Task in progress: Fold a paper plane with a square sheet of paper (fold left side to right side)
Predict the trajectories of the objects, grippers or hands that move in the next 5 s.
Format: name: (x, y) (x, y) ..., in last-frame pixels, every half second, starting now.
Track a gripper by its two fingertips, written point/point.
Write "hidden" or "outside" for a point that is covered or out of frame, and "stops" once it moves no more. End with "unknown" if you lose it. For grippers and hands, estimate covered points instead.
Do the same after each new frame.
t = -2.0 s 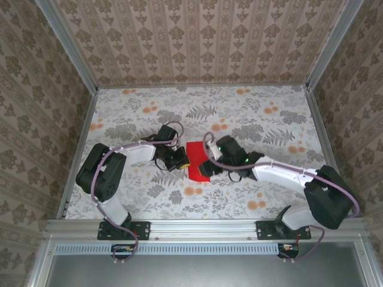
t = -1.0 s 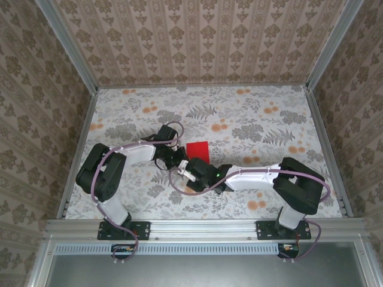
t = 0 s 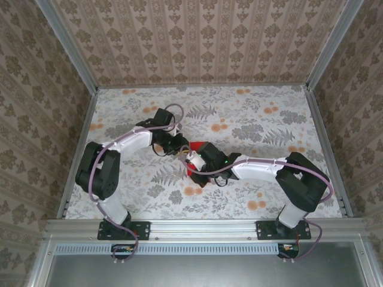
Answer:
robot's left gripper: (186, 152)/(189, 150) (198, 154)/(199, 154) stops
robot's right gripper: (192, 177)/(192, 177) (192, 178)/(192, 178) (198, 173)/(198, 173) (204, 167)/(204, 167) (205, 166)/(205, 165) stops

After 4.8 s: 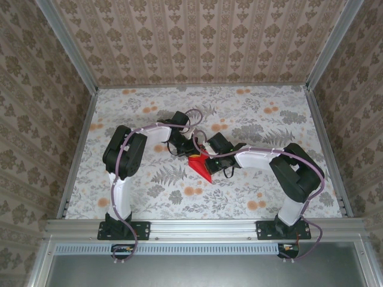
robot's left gripper: (199, 156)/(199, 156) (199, 152)/(202, 152) (194, 153)/(195, 153) (196, 163)/(197, 162) (194, 166)/(194, 166) stops
robot's right gripper: (208, 166)/(208, 166) (208, 166)/(208, 166) (208, 167)/(208, 167) (208, 167)/(208, 167) (208, 167)/(208, 167) (208, 167)/(208, 167) (209, 161)/(214, 159) (202, 172)/(203, 172) (197, 172)/(198, 172) (200, 175)/(200, 175) (202, 177)/(202, 177)

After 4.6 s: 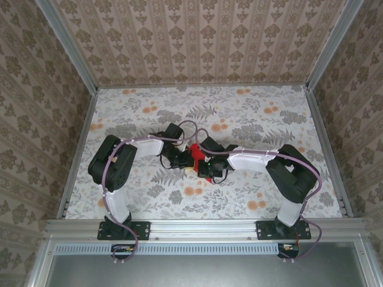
robot's left gripper: (193, 168)/(193, 168) (193, 168)/(193, 168) (193, 167)/(193, 167) (194, 167)/(194, 167) (195, 168)/(195, 168) (195, 168)/(195, 167) (194, 167)/(195, 167) (198, 166)/(199, 166) (202, 172)/(202, 172) stops
robot's right gripper: (200, 176)/(201, 176) (202, 177)/(203, 177) (208, 180)/(208, 180) (210, 182)/(210, 182) (217, 185)/(217, 185) (210, 177)/(210, 177) (211, 180)/(212, 180) stops

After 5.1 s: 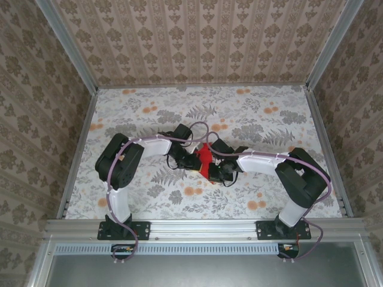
robot's left gripper: (199, 170)/(199, 170) (195, 167)/(195, 167) (192, 165)/(192, 165) (186, 162)/(187, 162) (177, 152)/(184, 151) (174, 163)/(183, 158) (185, 164)/(193, 159) (193, 157)/(198, 154) (196, 152)/(199, 150) (197, 152)/(199, 151) (193, 154)/(199, 150)
robot's right gripper: (211, 180)/(212, 180) (210, 180)/(210, 180) (209, 179)/(209, 179) (209, 179)/(209, 179) (209, 174)/(216, 174) (206, 165)/(217, 163) (208, 165)/(215, 164) (212, 157)/(222, 156) (203, 173)/(214, 167) (203, 172)/(211, 168) (207, 171)/(208, 171)

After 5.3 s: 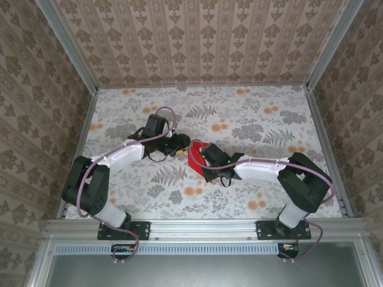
robot's left gripper: (185, 149)/(191, 145) (191, 159)/(196, 156) (194, 159)/(199, 156) stops
robot's right gripper: (207, 171)/(207, 171) (205, 172)/(206, 172) (205, 173)/(205, 172) (204, 173)/(206, 172) (204, 161)/(211, 160) (202, 163)/(206, 164) (204, 165)/(204, 165) (207, 165)/(207, 165) stops

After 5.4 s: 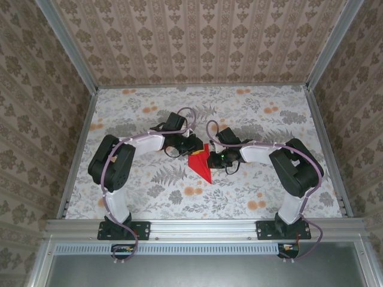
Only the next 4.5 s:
robot's right gripper: (208, 166)/(208, 166) (208, 166)/(208, 166) (208, 166)/(208, 166) (208, 164)/(213, 164) (202, 168)/(204, 168) (201, 174)/(204, 174) (203, 177)/(205, 178) (205, 179)/(207, 179) (208, 183)/(210, 183) (212, 185)/(213, 185)

